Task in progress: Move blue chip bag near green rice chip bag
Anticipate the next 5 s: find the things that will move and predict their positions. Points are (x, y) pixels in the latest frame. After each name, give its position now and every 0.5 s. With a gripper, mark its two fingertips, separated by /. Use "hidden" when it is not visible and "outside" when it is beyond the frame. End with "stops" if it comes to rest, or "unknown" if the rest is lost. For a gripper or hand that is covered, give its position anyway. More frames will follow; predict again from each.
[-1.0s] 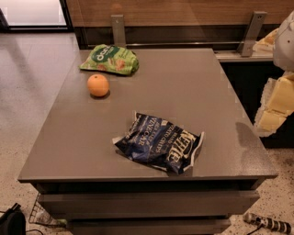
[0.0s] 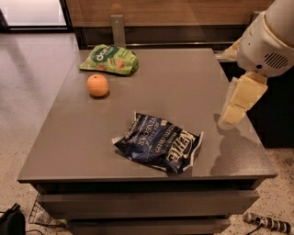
blue chip bag: (159, 143) (159, 143) (159, 143) (158, 143) (155, 139) (153, 139) (153, 139) (163, 111) (175, 73) (178, 52) (179, 39)
robot gripper: (225, 126)/(224, 55) (177, 131)/(186, 74) (155, 144)/(172, 92) (144, 160)/(163, 111) (138, 153)/(155, 121) (140, 145)/(148, 130) (141, 144)/(148, 130) (150, 117)/(157, 104) (162, 79)/(168, 67) (165, 58)/(171, 47) (167, 44)/(172, 34)

